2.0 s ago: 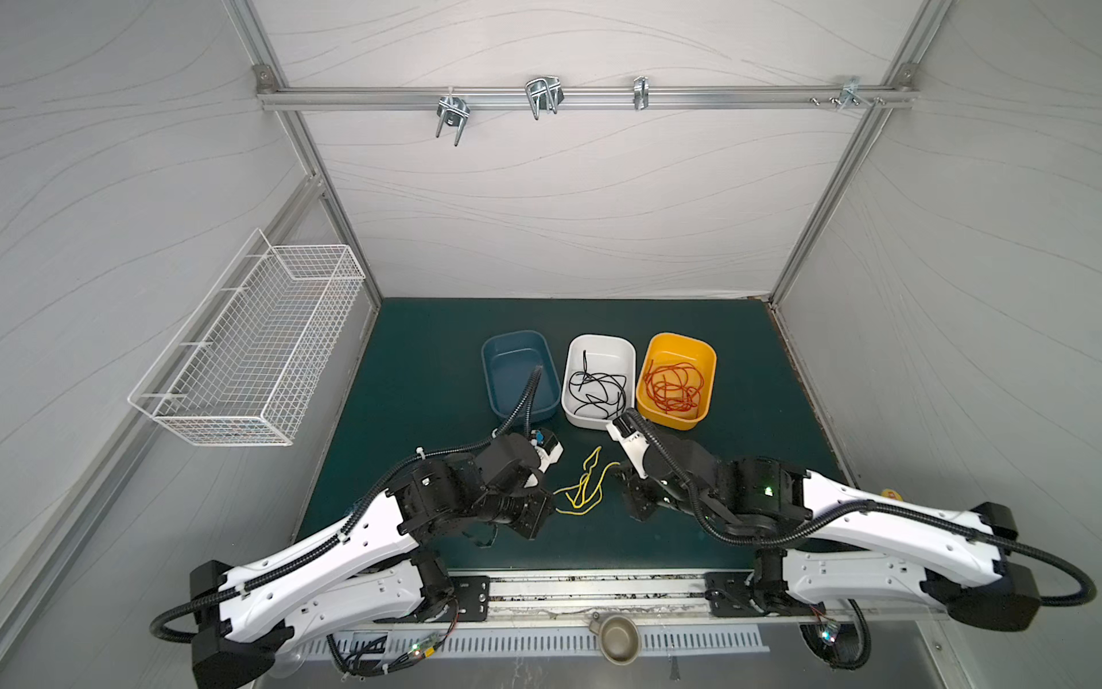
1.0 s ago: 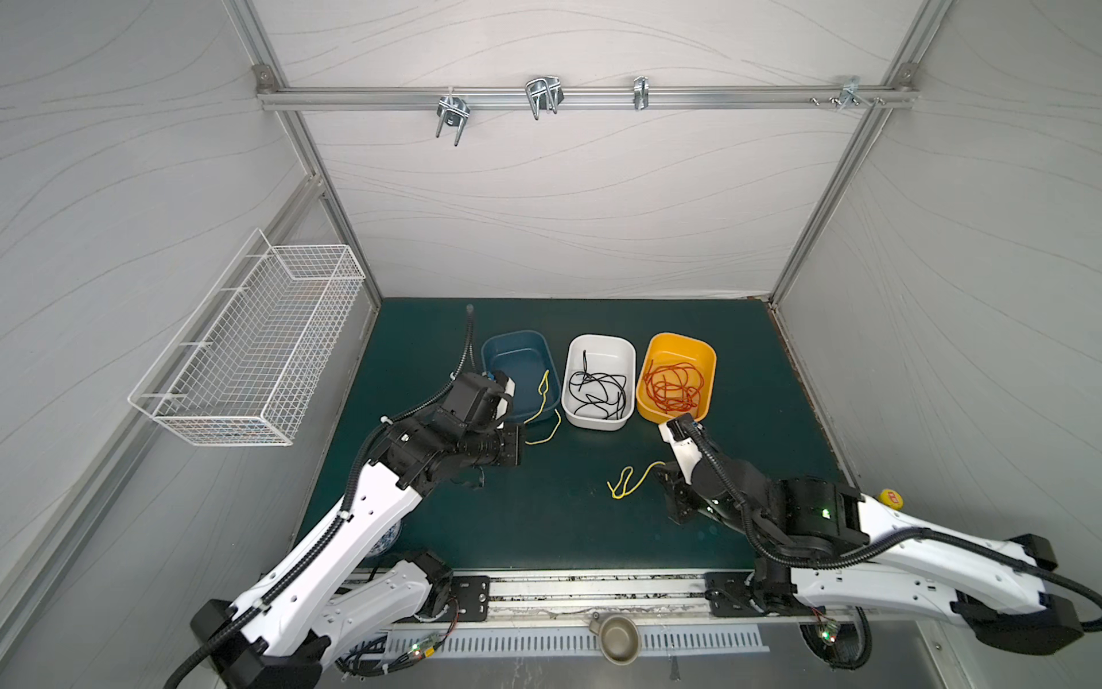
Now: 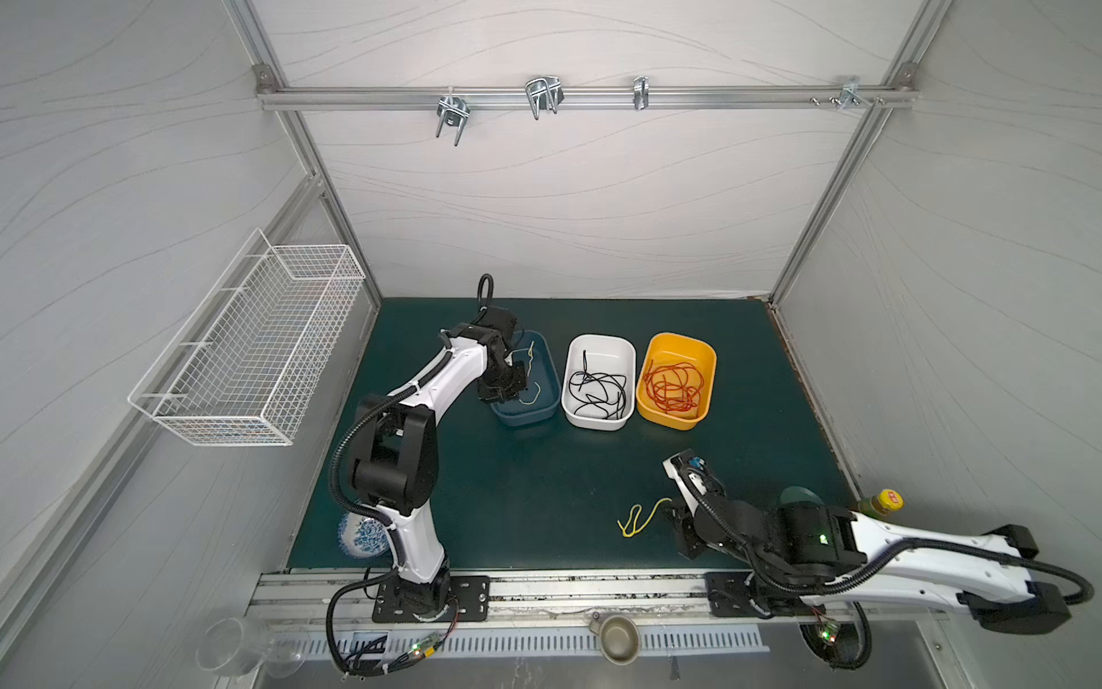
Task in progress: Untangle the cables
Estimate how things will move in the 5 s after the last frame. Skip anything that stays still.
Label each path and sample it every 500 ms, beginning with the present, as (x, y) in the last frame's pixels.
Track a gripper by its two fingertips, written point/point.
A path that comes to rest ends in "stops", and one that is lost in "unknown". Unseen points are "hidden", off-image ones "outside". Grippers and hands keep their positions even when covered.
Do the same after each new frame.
thin yellow cable: (644, 517) (648, 518) (651, 518) (651, 517) (651, 518) (649, 520) (646, 520) (625, 513) (602, 481) (574, 426) (537, 389)
left gripper: (522, 384)/(522, 389) (522, 384)/(522, 389) (522, 382)/(521, 390) (525, 373)/(516, 392) (525, 360)/(515, 377) (520, 326)/(525, 351) (486, 393)/(492, 424) (481, 412)/(489, 442) (476, 420)/(485, 450) stops
right gripper: (673, 506)/(673, 501) (677, 508)/(677, 502) (681, 506)/(681, 501) (682, 505)/(682, 500) (682, 506)/(682, 501) (678, 508)/(678, 503) (675, 508)/(675, 503) (654, 501)/(654, 496) (631, 471)/(631, 466) (599, 419)/(599, 414) (555, 377)/(555, 371)

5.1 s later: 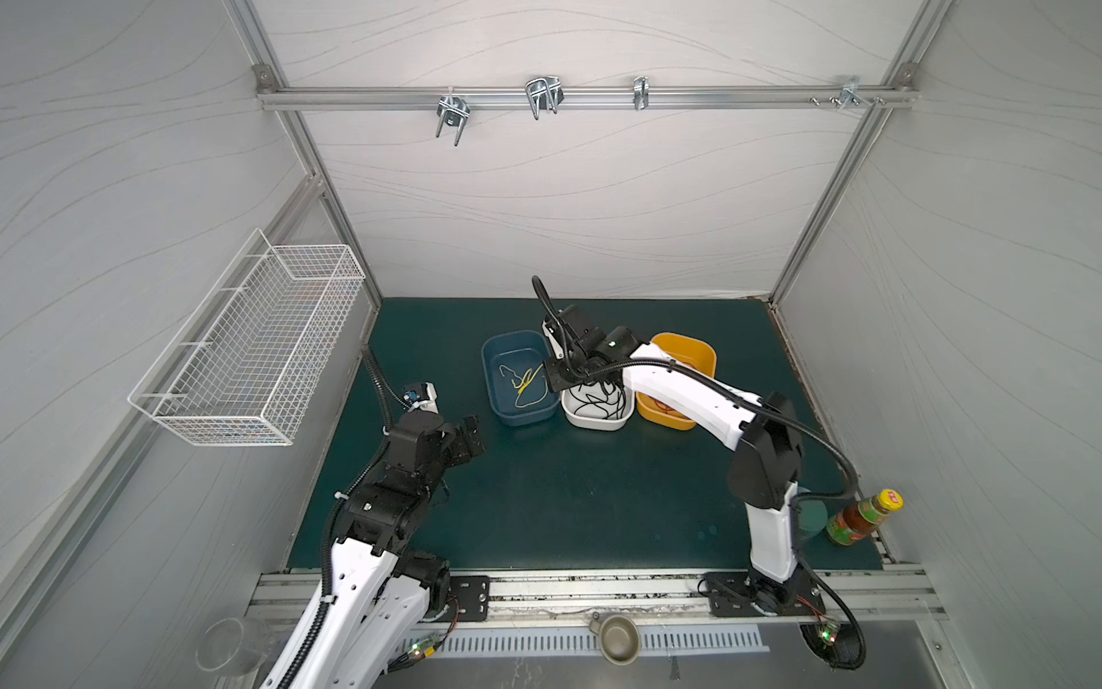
left gripper: (472, 419)/(480, 450) (472, 419)/(480, 450) (472, 419)/(480, 450) (472, 419)/(480, 450) (472, 419)/(480, 451) (475, 419)/(480, 450) (479, 409)/(489, 439) (475, 411)/(484, 440) (478, 404)/(485, 429) (484, 393)/(488, 417) (471, 394)/(476, 416)
right gripper: (546, 369)/(546, 363) (532, 367)/(532, 362) (528, 373)/(527, 366) (525, 369)/(522, 356) (521, 347)/(515, 329) (532, 340)/(521, 317) (622, 399)/(607, 365) (676, 446)/(665, 411) (690, 462)/(681, 428) stops

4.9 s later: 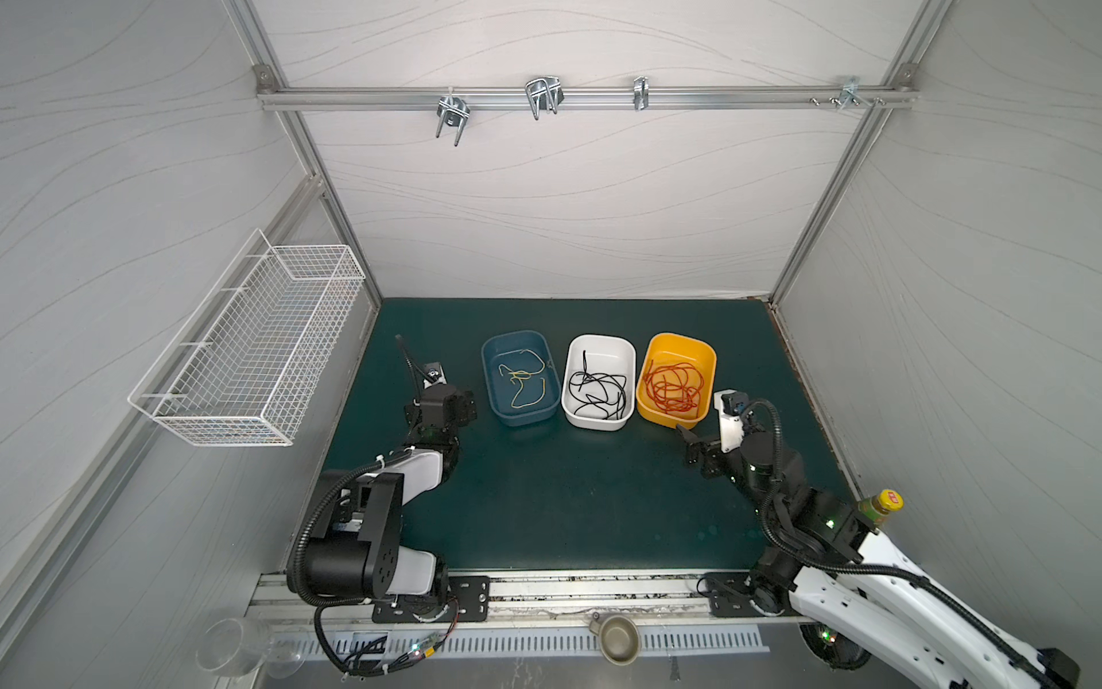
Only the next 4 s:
right gripper: (687, 462)/(678, 429) (685, 460)/(678, 429) (694, 453)/(689, 420) (699, 431)/(701, 403) (696, 425)/(698, 397) (690, 418)/(690, 391) stops

